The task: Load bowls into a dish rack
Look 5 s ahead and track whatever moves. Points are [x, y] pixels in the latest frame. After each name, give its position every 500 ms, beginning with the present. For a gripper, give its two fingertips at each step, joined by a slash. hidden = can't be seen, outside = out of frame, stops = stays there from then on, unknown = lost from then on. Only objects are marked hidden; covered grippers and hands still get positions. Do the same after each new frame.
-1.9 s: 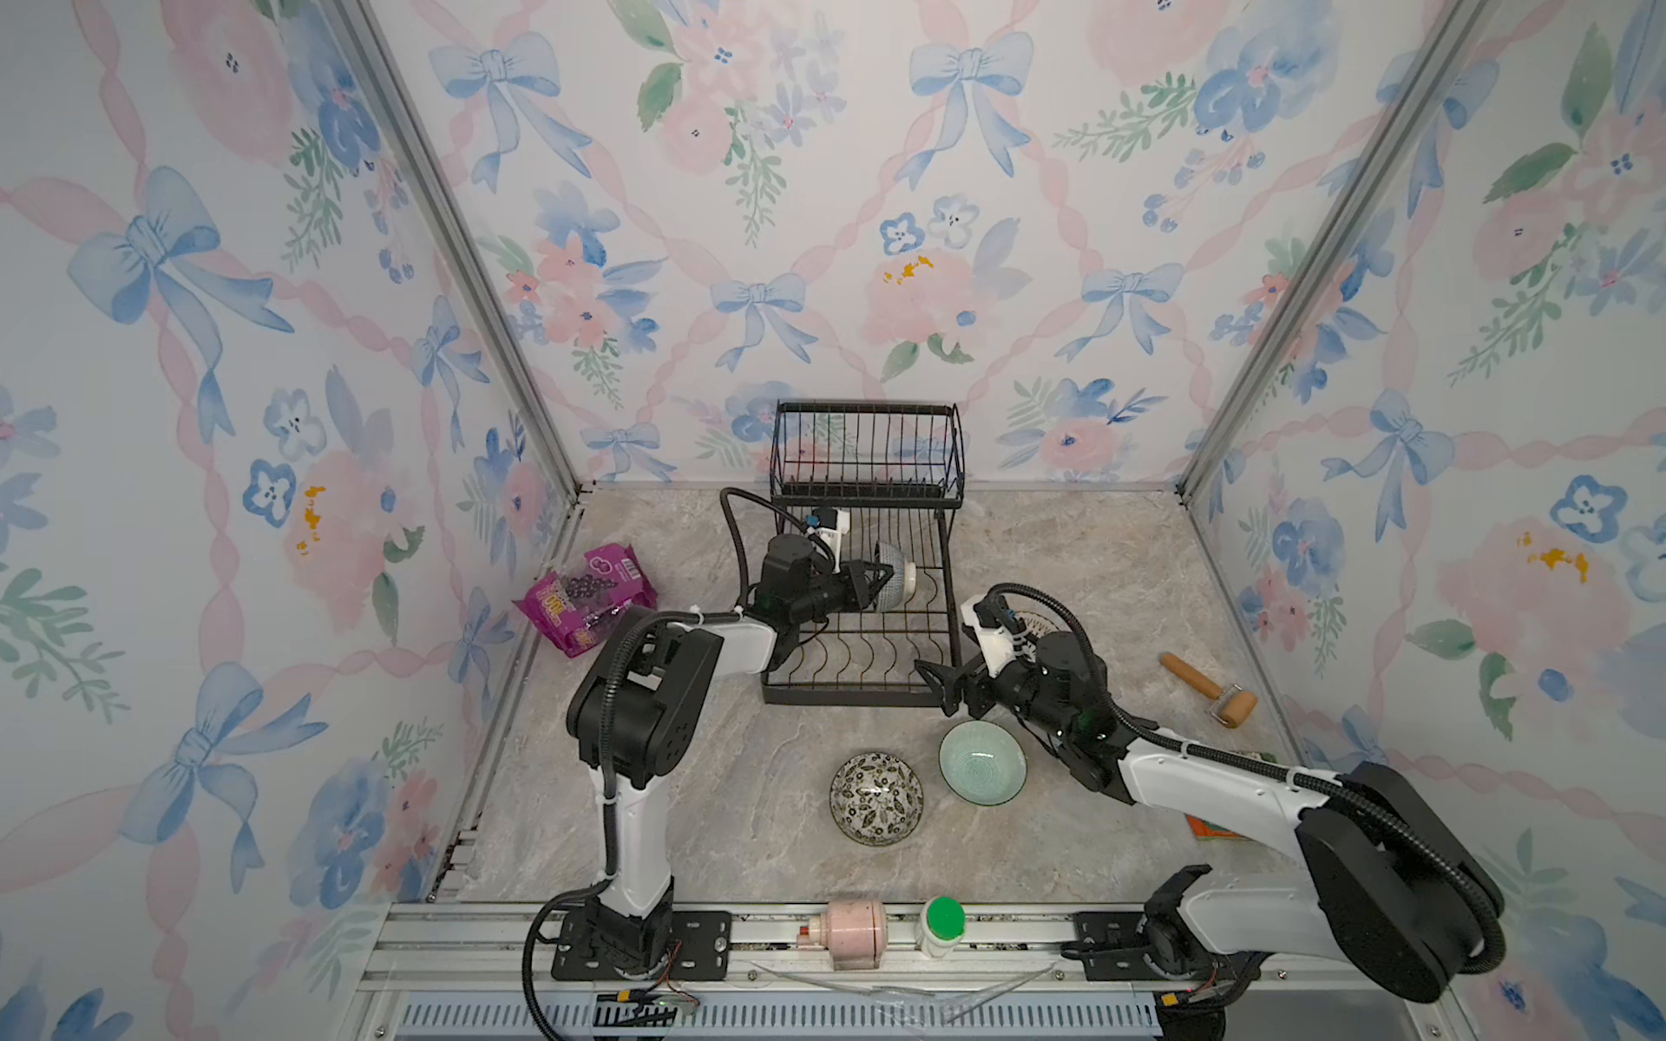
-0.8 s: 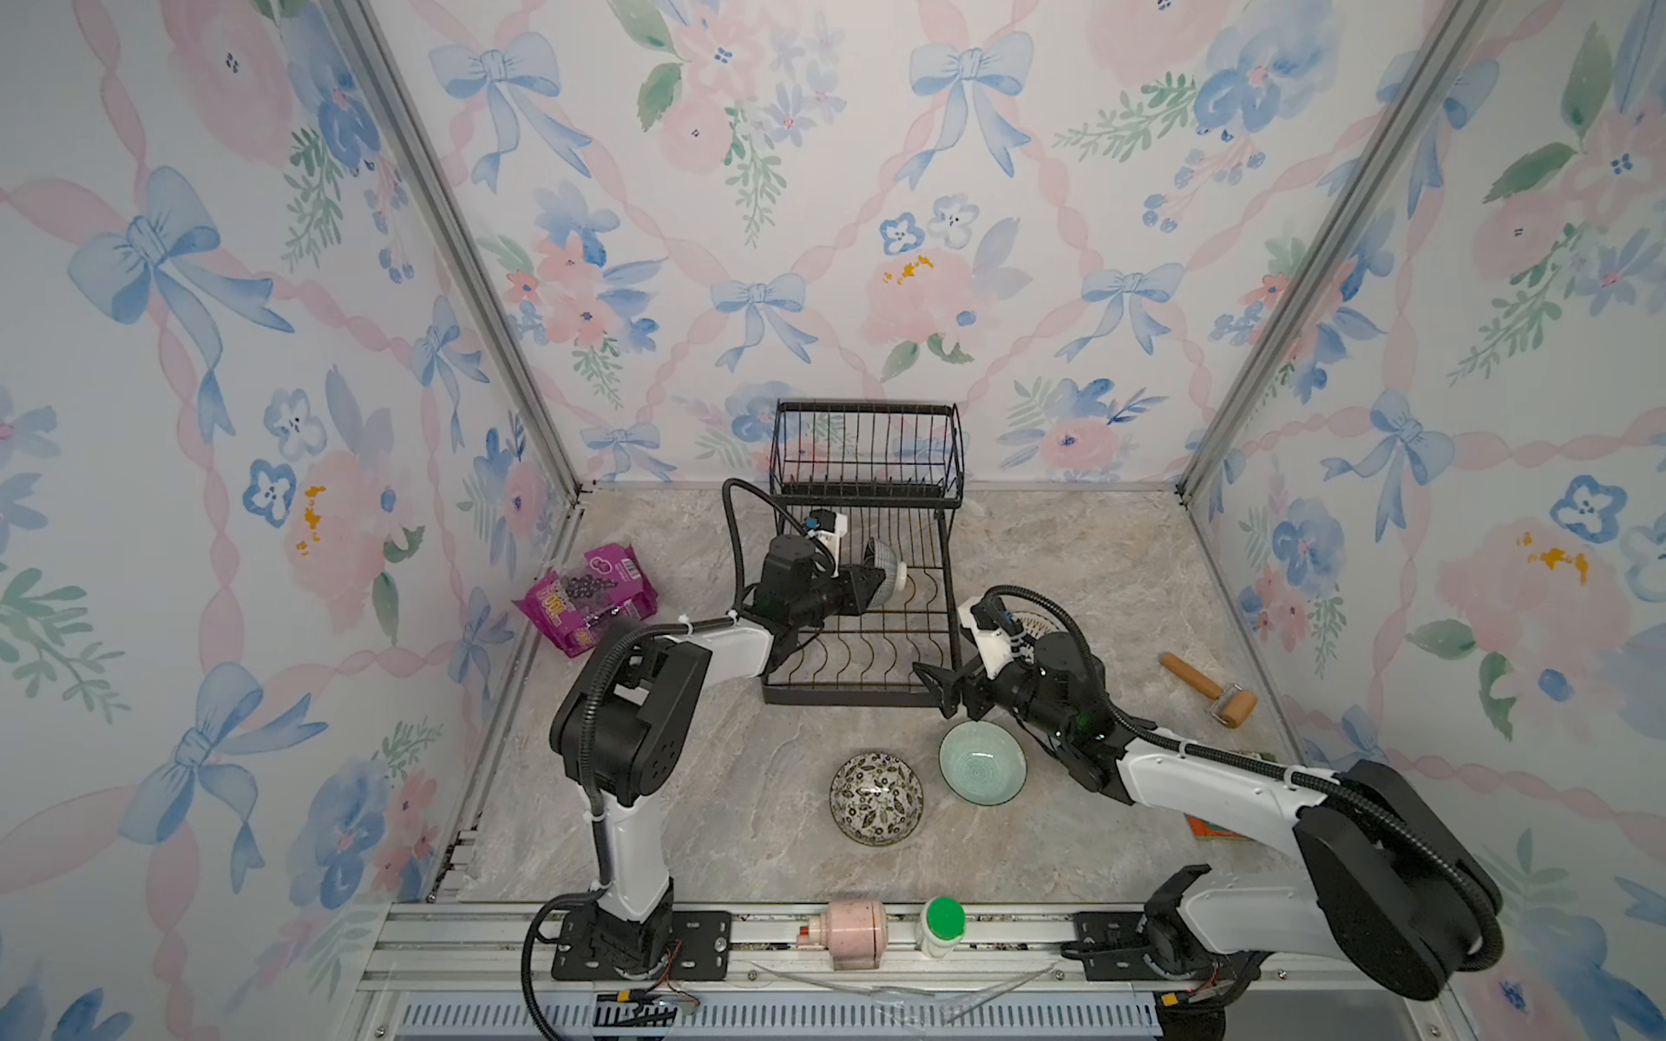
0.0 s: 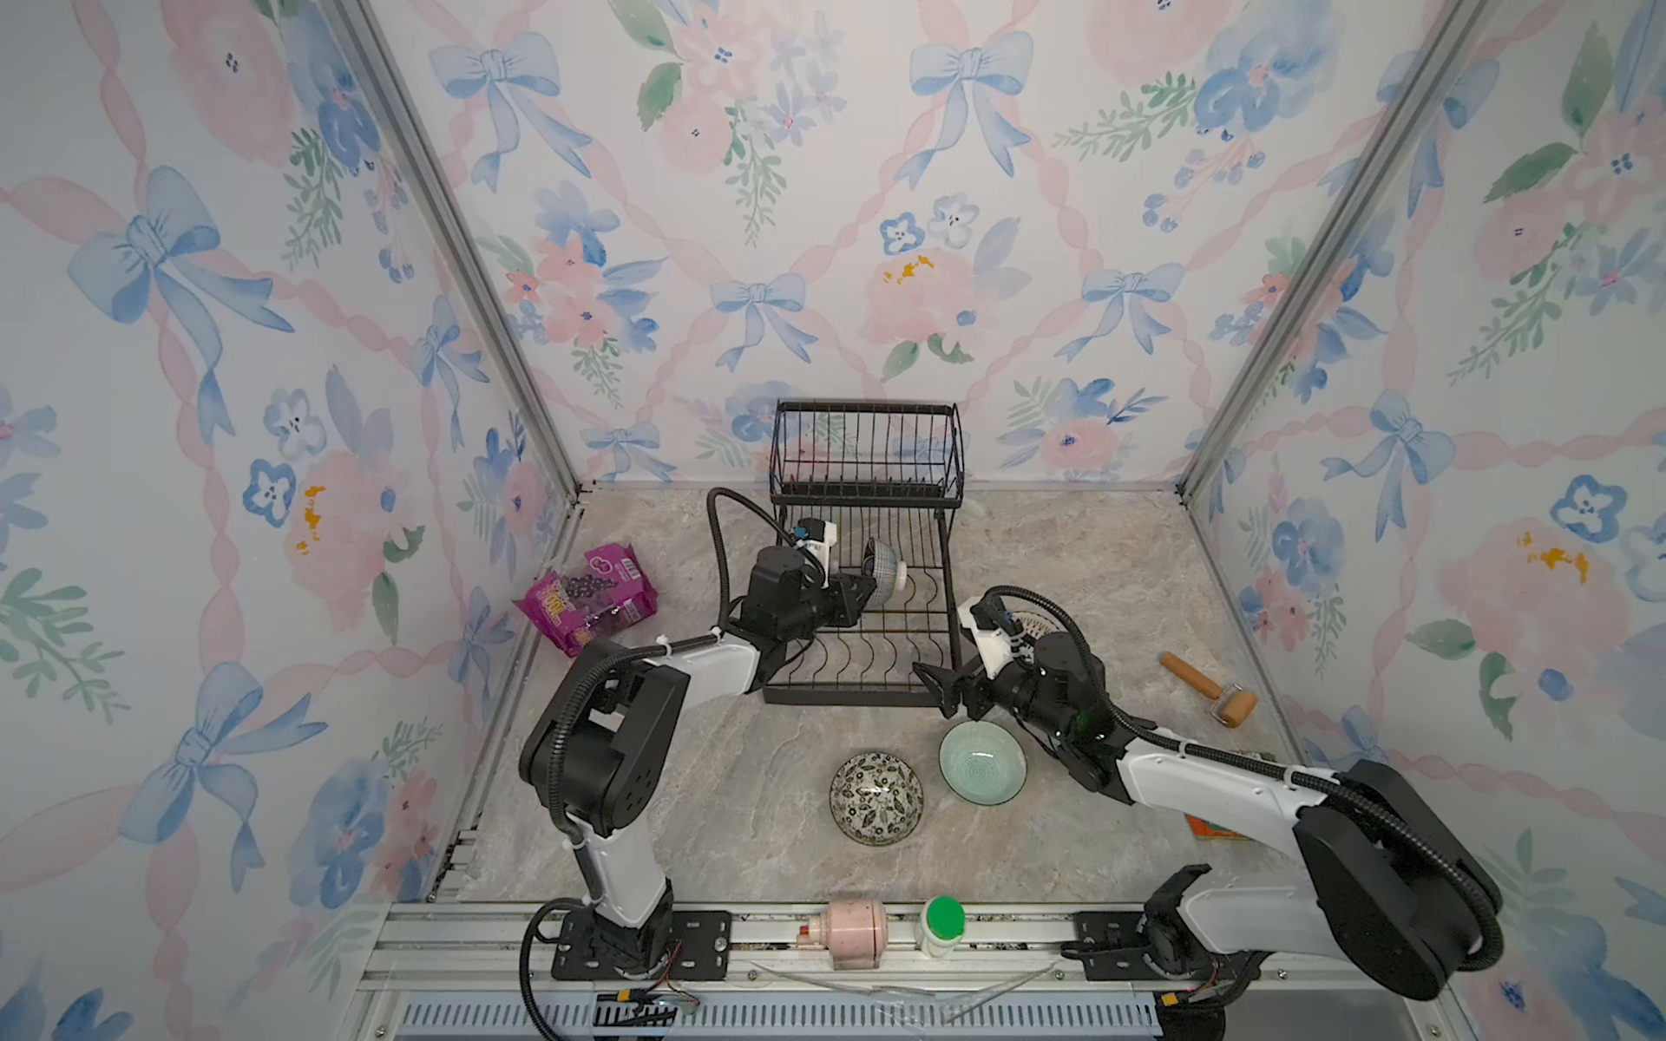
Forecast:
pink bowl with black-and-white patterned interior: [877, 796] [877, 796] [877, 796] [877, 796] [877, 796] [876, 795] [872, 785] [868, 744] [860, 714] stops
robot's left gripper: [866, 585]/[877, 585] [847, 596]/[859, 596] [842, 630]/[857, 633] [836, 726]/[847, 728] [830, 780]/[840, 783] [831, 784]/[840, 786] [835, 777]/[840, 779] [831, 712]/[837, 714] [819, 689]/[824, 691] stops
robot's right gripper: [913, 667]/[958, 630] [916, 661]/[963, 627] [918, 663]/[965, 631] [921, 656]/[969, 626] [921, 656]/[969, 627] [921, 658]/[968, 629] [921, 658]/[968, 629] [894, 674]/[923, 641] [893, 673]/[911, 650] [889, 676]/[899, 661] [881, 678]/[889, 667]

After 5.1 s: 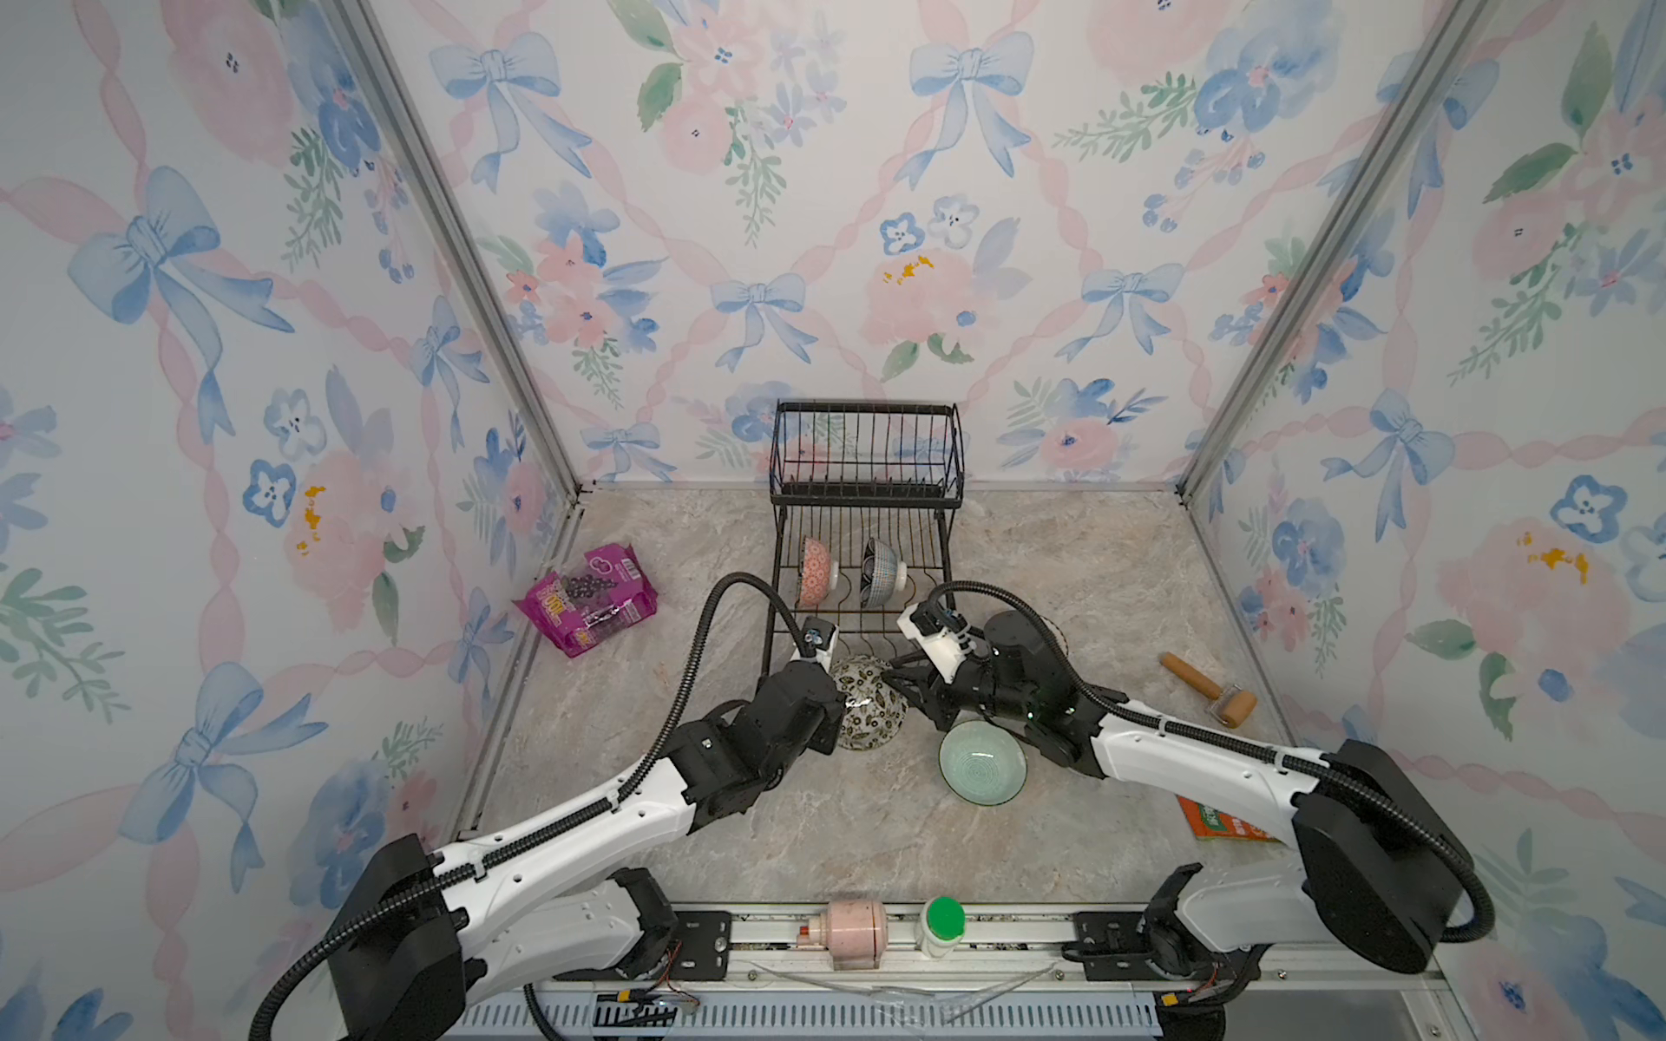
pink bowl with black-and-white patterned interior: [862, 705] [867, 700] [867, 700] [872, 698] [894, 685] [905, 683] [908, 679] [910, 678] [911, 677] [907, 675] [865, 647]
robot's left gripper: [821, 679]/[826, 681] [825, 673]/[829, 674] [825, 674]/[829, 676] [823, 663]/[839, 668] [833, 655]/[857, 648] [896, 685]/[905, 652] [880, 687]/[887, 657] [892, 654]/[895, 627] [903, 646]/[905, 634] [908, 638]/[909, 633] [871, 613]/[871, 608]
robot's right gripper: [881, 679]/[890, 666] [886, 666]/[890, 662] [886, 667]/[890, 663] [894, 665]/[897, 661] [921, 658]/[924, 655] [935, 660]/[940, 658] [939, 654]/[943, 651] [932, 659]/[936, 656] [928, 662]/[932, 659] [931, 660]/[935, 657] [904, 675]/[958, 627]

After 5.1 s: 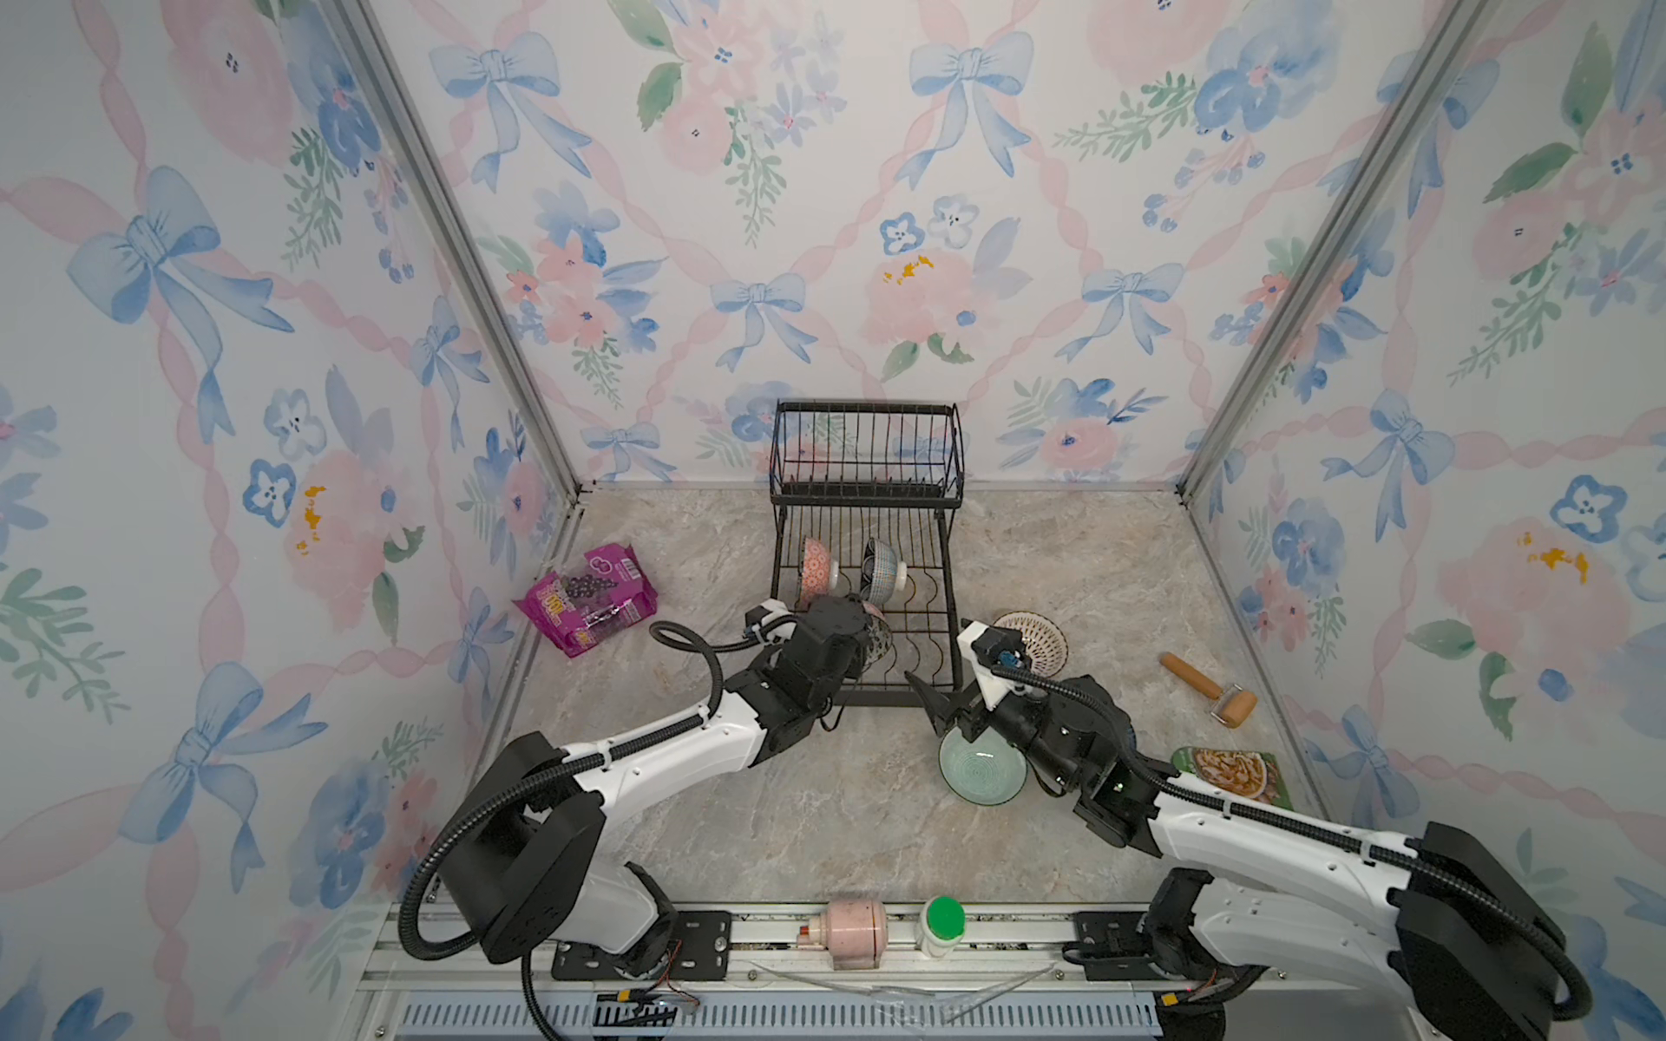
pink bowl with black-and-white patterned interior: [854, 640] [815, 600] [813, 577] [817, 623] [817, 645] stops
robot's left gripper: [855, 601]/[855, 595] [811, 578]/[813, 574] [845, 573]/[847, 572] [824, 641]/[825, 642] [824, 658]/[825, 659] stops
robot's right gripper: [908, 673]/[962, 624] [915, 655]/[955, 618] [890, 652]/[927, 625] [860, 666]/[899, 638] stops

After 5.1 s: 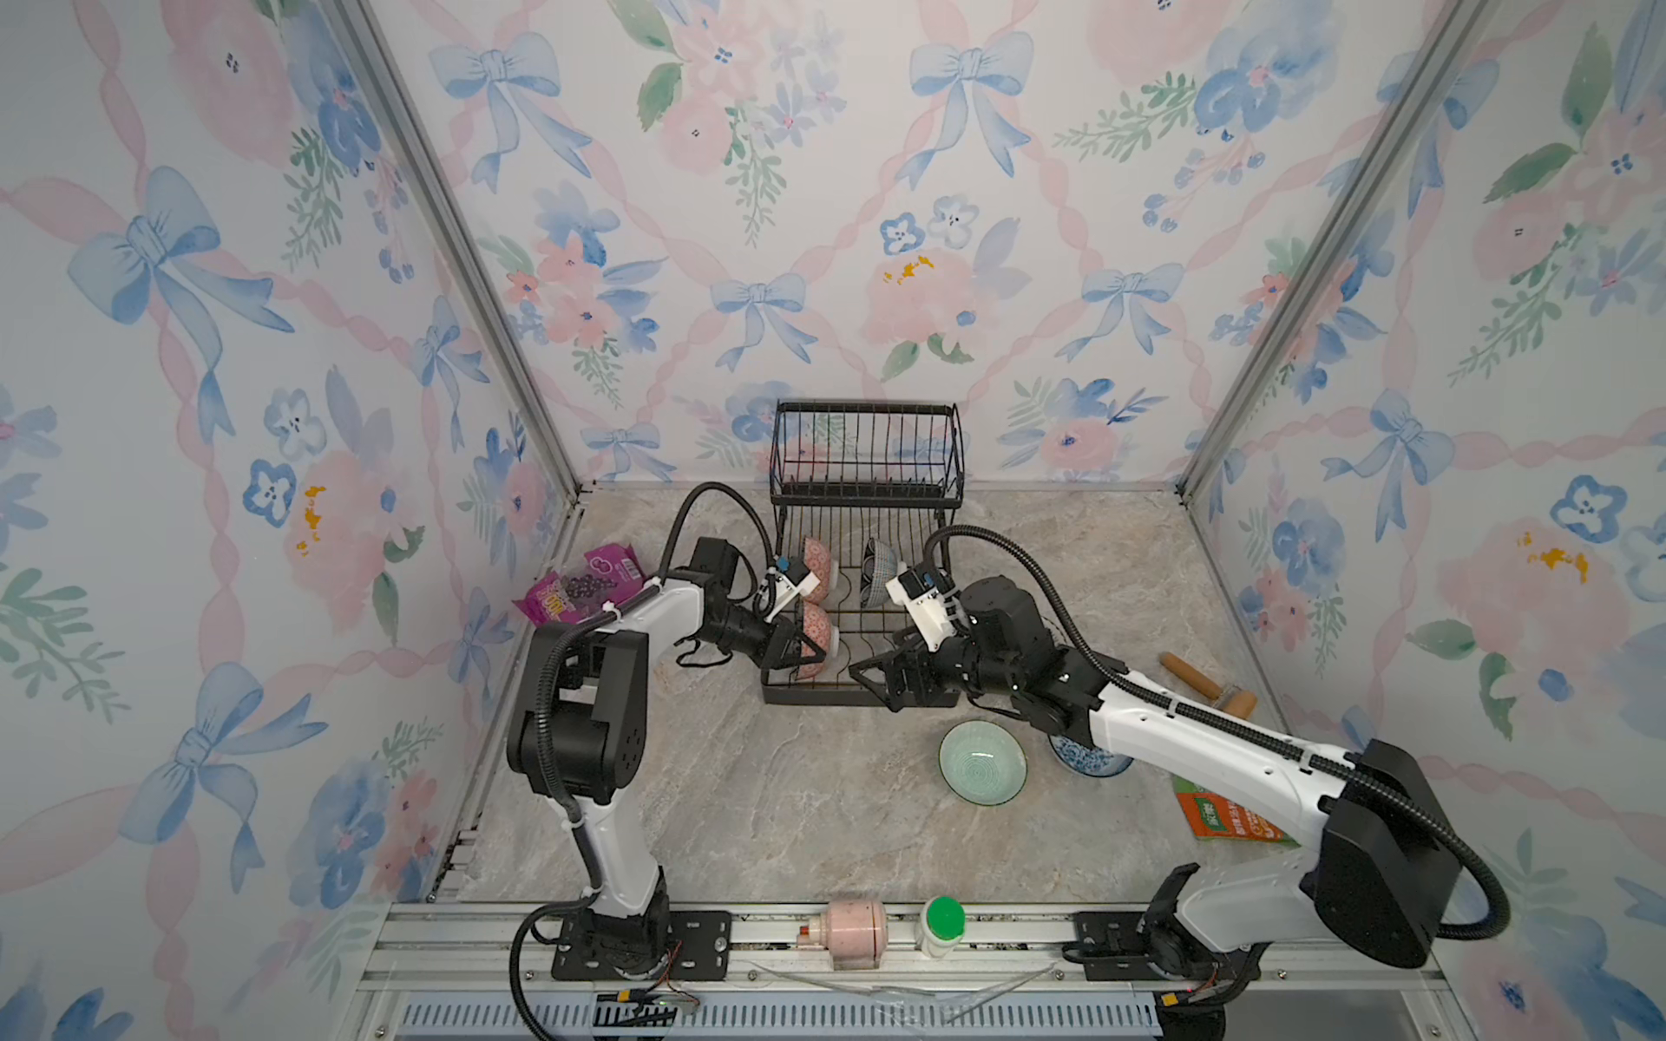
robot's left gripper: [821, 656]/[823, 657] [817, 653]/[821, 656] [814, 649]/[819, 653] [810, 645]/[816, 649] [801, 635]/[807, 640] [785, 611]/[794, 618] [815, 611]/[825, 620] [878, 634]/[888, 649] [948, 727]/[955, 744] [952, 793]/[955, 813] [981, 778]/[980, 803]
robot's right gripper: [850, 672]/[892, 640] [860, 674]/[903, 642] [865, 677]/[909, 645] [861, 683]/[905, 649] [856, 695]/[902, 659] [852, 705]/[908, 674] [837, 735]/[898, 708] [919, 772]/[979, 758] [998, 785]/[1060, 787] [1066, 781]/[1111, 802] [1061, 788]/[1105, 809]

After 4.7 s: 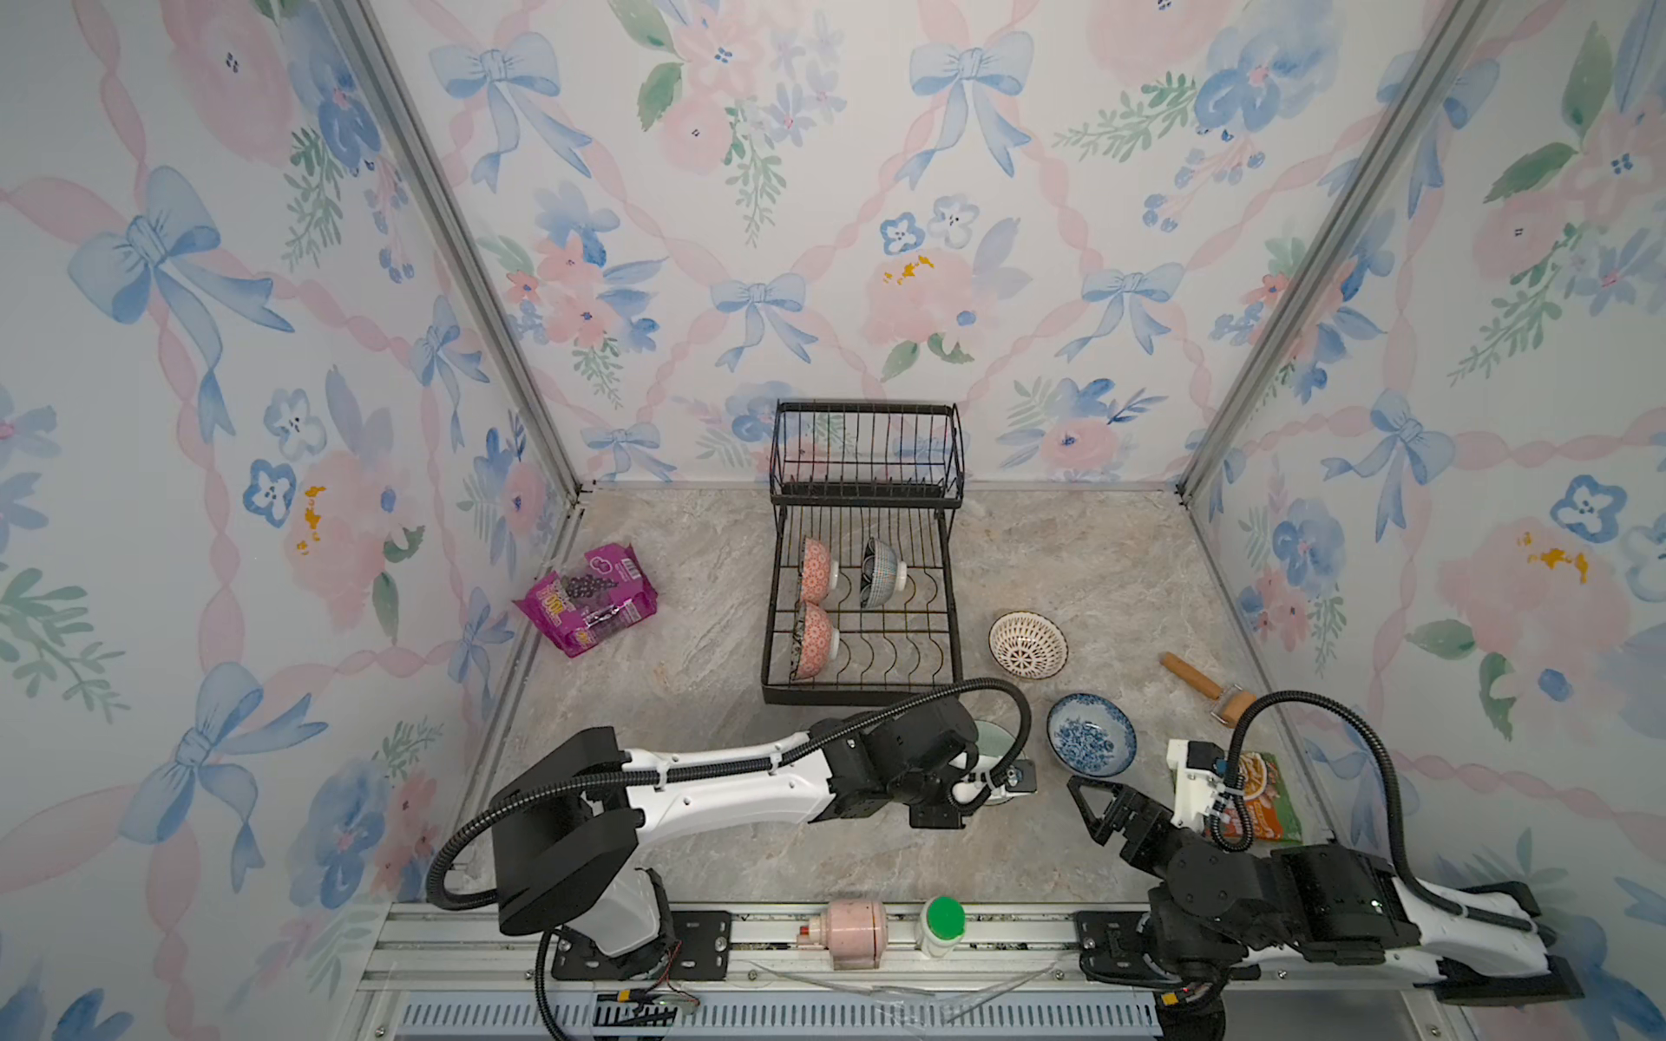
pale green bowl: [981, 763] [981, 763] [980, 762] [973, 761] [964, 743] [940, 680] [924, 617] [900, 599] [889, 613] [884, 623] [881, 629]
robot's left gripper: [979, 777]/[980, 798] [978, 781]/[975, 808] [968, 788]/[964, 813] [968, 788]/[967, 799] [960, 792]/[960, 799] [959, 714]/[961, 721] [940, 639]/[943, 643] [912, 613]/[915, 615] [896, 608]/[899, 607] [886, 614]/[889, 612] [883, 615]/[885, 613]
robot's right gripper: [1070, 782]/[1114, 804] [1058, 792]/[1101, 810] [1046, 803]/[1091, 814] [1044, 806]/[1089, 814] [1043, 808]/[1088, 813] [1032, 794]/[1074, 790] [997, 743]/[1052, 736] [972, 695]/[1023, 686] [935, 683]/[984, 670] [918, 689]/[967, 673] [917, 688]/[969, 672]

